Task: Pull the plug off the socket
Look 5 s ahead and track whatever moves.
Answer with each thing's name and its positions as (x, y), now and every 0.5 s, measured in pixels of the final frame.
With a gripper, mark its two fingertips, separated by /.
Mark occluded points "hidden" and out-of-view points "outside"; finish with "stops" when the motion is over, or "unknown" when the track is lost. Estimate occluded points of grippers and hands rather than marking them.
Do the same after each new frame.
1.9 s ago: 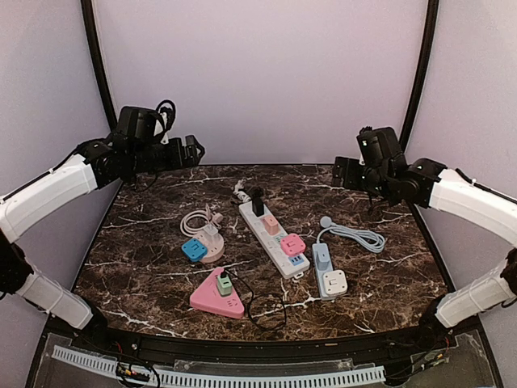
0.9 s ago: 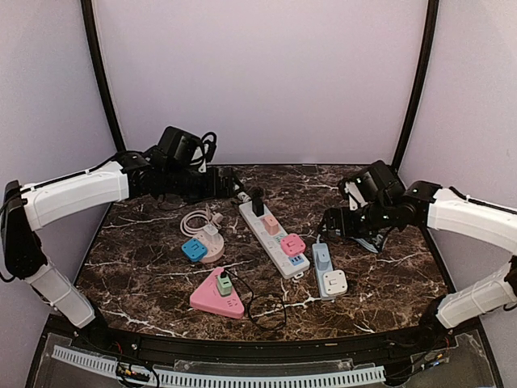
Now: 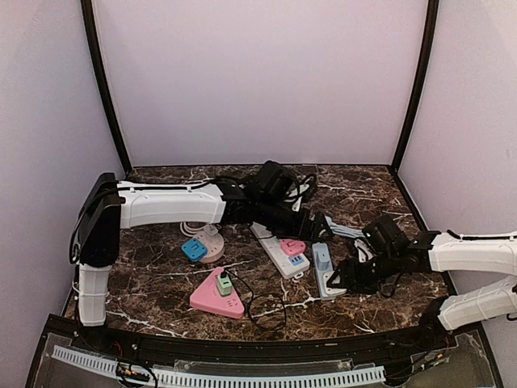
robot's left gripper: (305, 233)/(331, 235) (312, 234)/(336, 235) (311, 233)/(335, 234) (309, 230)/(329, 230) (313, 236)/(323, 236) (319, 249)/(324, 249) (324, 245)/(329, 245) (326, 251)/(329, 250) (325, 254)/(327, 254) stops
robot's right gripper: (328, 284)/(346, 289) (324, 281)/(337, 286) (327, 283)/(335, 286) (326, 279)/(331, 281) (325, 278)/(329, 280) (324, 278)/(328, 280) (322, 277)/(331, 280) (328, 279)/(336, 282) (328, 279)/(332, 281) stops

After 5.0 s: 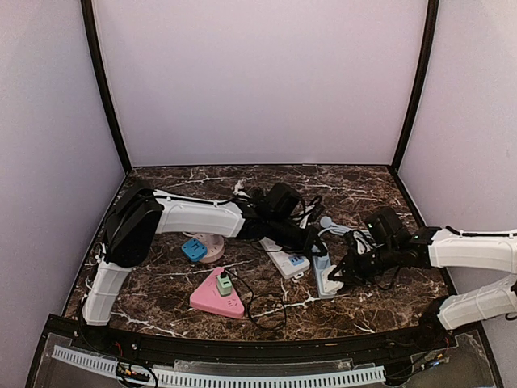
white square plug adapter: (332, 280) (333, 280) (333, 280) (333, 280) (331, 262) (348, 248) (367, 216) (383, 193) (385, 207) (380, 212) (377, 217)
robot's left gripper: (324, 254)/(325, 254) (324, 256)/(324, 256) (324, 257)/(325, 257) (324, 257)/(325, 257) (324, 257)/(324, 257) (325, 255)/(325, 255) (327, 246)/(328, 246) (315, 234)/(317, 234) (301, 234)/(303, 234) stops
robot's right gripper: (330, 277)/(333, 279) (331, 278)/(334, 279) (331, 277)/(334, 279) (331, 277)/(334, 279) (330, 260)/(333, 261) (345, 247)/(349, 248) (364, 216)/(368, 218) (381, 187)/(385, 188) (384, 204)/(387, 204) (378, 212)/(383, 212) (368, 209)/(379, 208)

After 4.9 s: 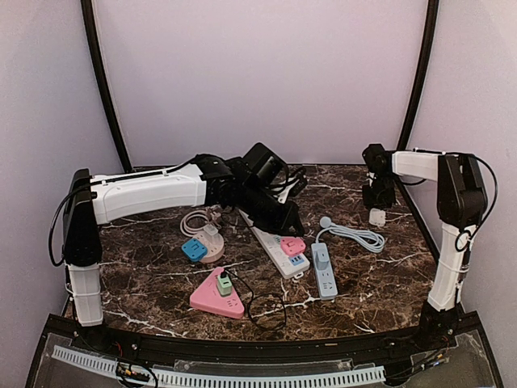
small light blue plug: (322, 259) (322, 259) (322, 259) (322, 259) (322, 259) (328, 266) (330, 268) (330, 268) (330, 268) (332, 269) (334, 270)
light blue power strip: (324, 272) (324, 272) (324, 272) (324, 272) (324, 272) (329, 280) (330, 282) (330, 282) (331, 282) (334, 283) (336, 283)
robot's left gripper: (301, 234)/(303, 234) (295, 232)/(297, 232) (283, 234)/(285, 234) (285, 234)/(287, 234) (296, 240)/(297, 240) (321, 249)/(322, 249) (322, 259)/(323, 259) (323, 262)/(324, 261) stops
robot's right gripper: (369, 209)/(380, 208) (348, 203)/(362, 204) (319, 233)/(335, 233) (312, 256)/(327, 255) (318, 259)/(326, 258) (326, 268)/(334, 267) (326, 269)/(334, 268) (326, 268)/(334, 268) (326, 269)/(334, 268) (329, 268)/(337, 266) (331, 268)/(339, 266)

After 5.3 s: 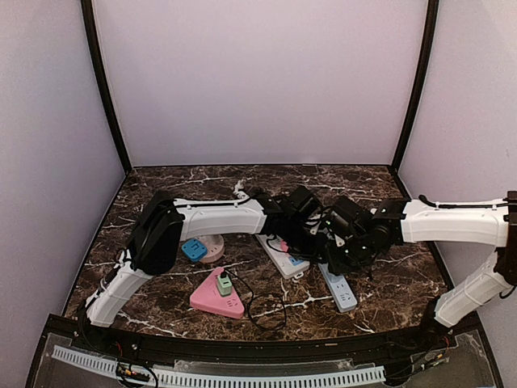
small light blue plug: (334, 271) (334, 273) (334, 273) (334, 273) (335, 273) (335, 273) hidden (353, 242) (354, 202) (343, 189) (342, 194)
robot's left gripper: (324, 263)/(324, 263) (324, 264)/(324, 265) (327, 268)/(327, 268) (327, 269)/(327, 269) (327, 269)/(328, 269) (328, 270)/(328, 270) (328, 271)/(328, 271) (326, 268)/(326, 268) (320, 248)/(320, 248) (272, 227)/(273, 227) (262, 221)/(264, 221)
robot's right gripper: (331, 268)/(339, 266) (330, 271)/(338, 270) (329, 272)/(337, 270) (331, 270)/(339, 269) (333, 270)/(341, 269) (333, 271)/(341, 269) (333, 263)/(341, 261) (355, 237)/(363, 238) (353, 189)/(359, 192) (343, 183)/(347, 187) (342, 191)/(346, 195)

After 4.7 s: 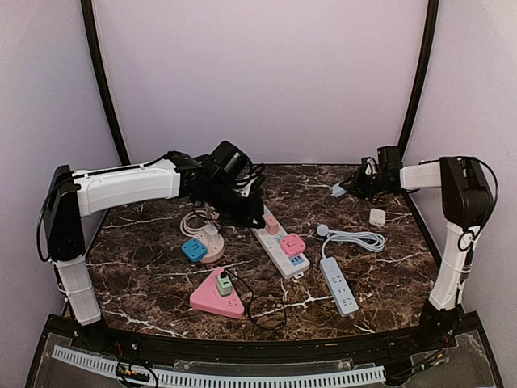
small light blue plug: (338, 190) (346, 198) (347, 201) (347, 203) hidden hidden hidden hidden hidden hidden hidden
robot's left gripper: (263, 226)/(264, 226) (261, 222)/(263, 222) (260, 222)/(261, 222) (252, 218)/(253, 218) (257, 218)/(259, 218) (261, 231)/(263, 230) (262, 237)/(263, 237) (265, 244)/(266, 243) (273, 246)/(274, 246) (276, 249)/(277, 248) (277, 249)/(278, 249)
robot's right gripper: (341, 185)/(345, 189) (345, 192)/(350, 198) (351, 192)/(361, 202) (315, 187)/(329, 193) (292, 229)/(310, 232) (284, 244)/(302, 246) (285, 246)/(298, 246) (286, 244)/(296, 244) (286, 246)/(292, 246) stops

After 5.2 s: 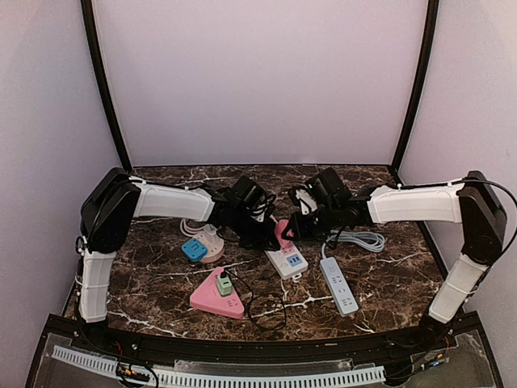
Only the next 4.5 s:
pink square plug adapter: (284, 233) (290, 223) (292, 207) (288, 205) (301, 213) (308, 217) stops
robot's left gripper: (277, 249)/(278, 249) (278, 248)/(279, 248) (282, 236)/(282, 236) (271, 238)/(272, 238) (271, 237)/(272, 236) (270, 236)/(271, 236) (258, 217)/(259, 217) (240, 214)/(242, 213) (243, 214)/(245, 213) (254, 224)/(256, 224)
robot's right gripper: (283, 237)/(287, 237) (291, 226)/(295, 226) (291, 198)/(295, 199) (287, 205)/(290, 206) (303, 216)/(306, 217) (309, 213)/(319, 217) (283, 203)/(301, 203) (259, 222)/(276, 217) (265, 224)/(274, 221) (268, 228)/(275, 226)

